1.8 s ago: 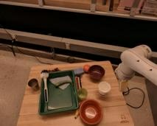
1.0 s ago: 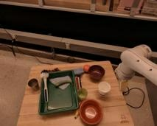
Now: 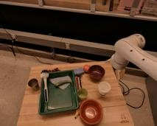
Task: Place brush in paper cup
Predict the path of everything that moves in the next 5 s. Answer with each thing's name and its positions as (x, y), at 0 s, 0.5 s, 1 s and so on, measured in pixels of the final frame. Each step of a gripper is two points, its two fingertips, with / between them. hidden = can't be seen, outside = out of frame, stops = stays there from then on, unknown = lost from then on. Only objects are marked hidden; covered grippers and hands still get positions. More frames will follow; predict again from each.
robot's right gripper: (118, 80)/(107, 65) (114, 76)/(101, 62) (110, 73)/(96, 61) (106, 70)/(90, 61) (101, 69)/(85, 62) (96, 67)/(79, 62) (92, 63)/(75, 63) (90, 61)/(72, 63) (81, 58)/(64, 61) (77, 57)/(62, 62) (71, 60)/(56, 66)

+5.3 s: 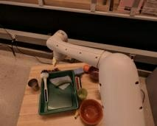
robot's right gripper: (70, 61)/(56, 68) (67, 65)/(54, 72) (67, 66)/(53, 73) (66, 69)/(52, 75) (67, 69)/(54, 75) (61, 67)/(48, 74) (59, 66)/(46, 73) (55, 65)/(42, 72) (53, 67)/(40, 74) (54, 71)/(39, 76) (56, 71)/(38, 76)

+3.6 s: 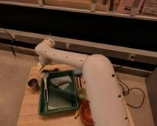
white dish brush with dark bristles: (46, 85) (46, 85) (46, 85) (46, 85) (46, 85) (46, 85) (46, 85) (46, 85) (46, 84) (46, 82) (45, 80)
robot's right gripper: (54, 65)/(41, 72) (54, 68)/(40, 74) (54, 71)/(39, 76) (56, 71)/(38, 76) (57, 71)/(38, 75) (57, 71)/(39, 75) (57, 71)/(40, 74) (51, 72)/(42, 75) (46, 72)/(45, 73) (46, 70)/(45, 70) (44, 67)/(43, 67)

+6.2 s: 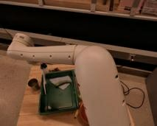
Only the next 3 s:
white dish brush with dark bristles: (44, 78) (52, 86) (57, 91) stops
robot's right gripper: (42, 65)/(41, 66) (42, 65)/(41, 65) (50, 69)/(41, 71) (59, 79)/(42, 80) (61, 84)/(44, 82) (65, 88)/(48, 84) (76, 93)/(60, 85)

